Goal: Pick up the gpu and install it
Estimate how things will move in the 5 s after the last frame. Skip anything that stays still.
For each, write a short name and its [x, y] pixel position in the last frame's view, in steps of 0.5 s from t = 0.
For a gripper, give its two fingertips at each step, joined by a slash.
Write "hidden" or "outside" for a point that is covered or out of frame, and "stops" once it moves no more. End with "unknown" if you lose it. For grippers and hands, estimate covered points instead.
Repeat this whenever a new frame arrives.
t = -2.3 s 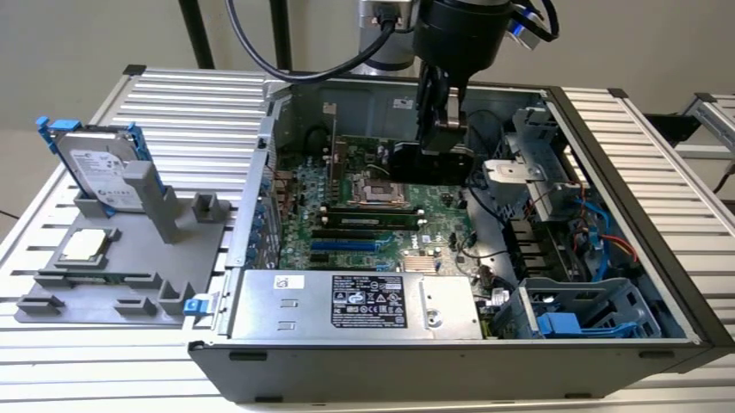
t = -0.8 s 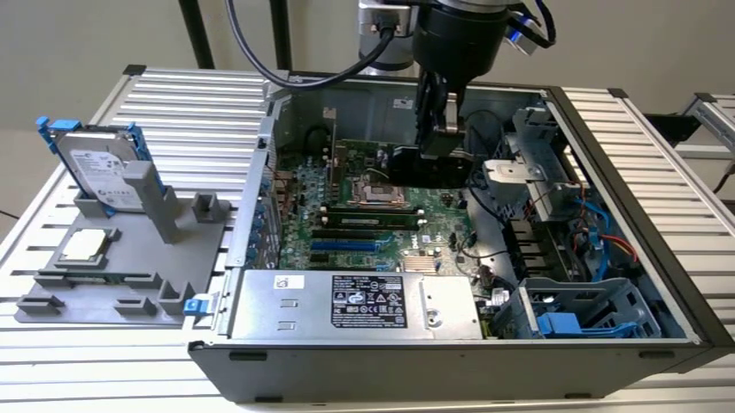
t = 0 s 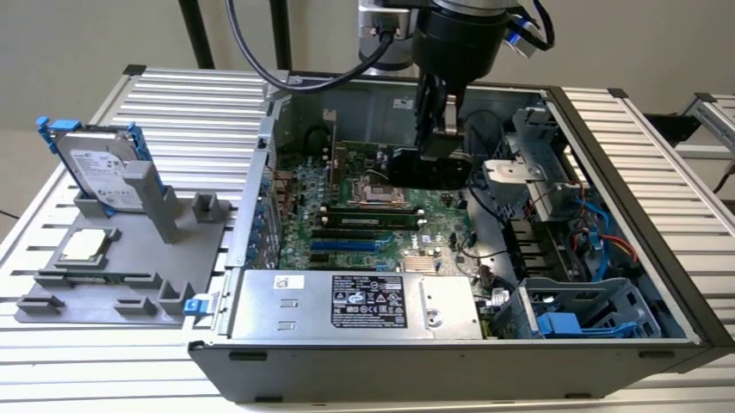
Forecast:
graphics card: [397, 166] [397, 168] [396, 170] [395, 172] [394, 174] [392, 177] [388, 182] [386, 185] [384, 188] stops
gripper: [422, 166]/[422, 166] [421, 167]/[421, 167] [421, 169]/[421, 169] [420, 172]/[420, 172] [420, 172]/[420, 172] [417, 176]/[417, 176] [412, 181]/[412, 181] [410, 184]/[410, 184] [407, 187]/[407, 187] stops

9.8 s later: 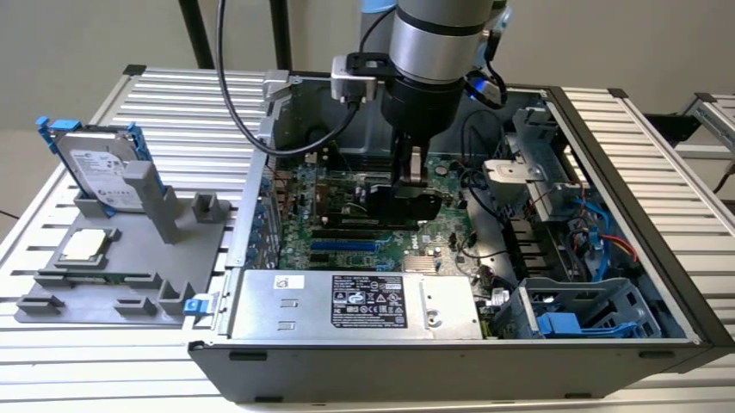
graphics card: [376, 201] [375, 203] [373, 205] [369, 208] [363, 212] [358, 215] [354, 217] [351, 219] [349, 221] stops
gripper: [397, 200]/[397, 200] [396, 202]/[396, 202] [395, 206]/[395, 206] [390, 209]/[390, 209] [385, 212]/[385, 212] [379, 214]/[379, 214] [373, 217]/[373, 217] [369, 219]/[369, 219] [367, 222]/[367, 222] stops

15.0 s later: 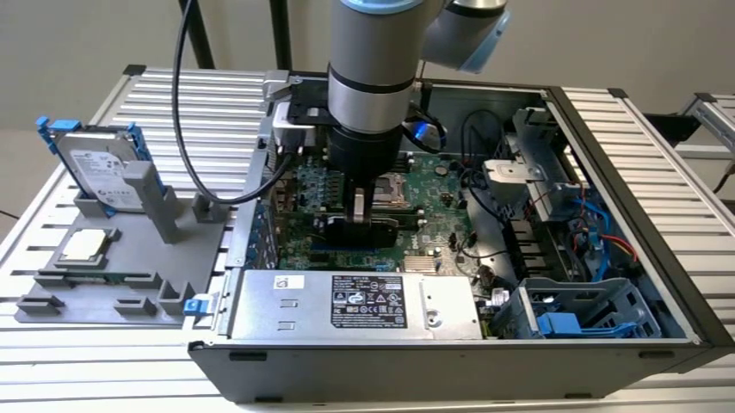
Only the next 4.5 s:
gripper: [354, 231]/[354, 231] [354, 233]/[354, 233] [354, 234]/[354, 234] [353, 237]/[353, 237] [353, 237]/[353, 237] [353, 237]/[353, 237] [354, 207]/[353, 258] [355, 207]/[354, 258] [355, 197]/[354, 249] [356, 186]/[356, 238]

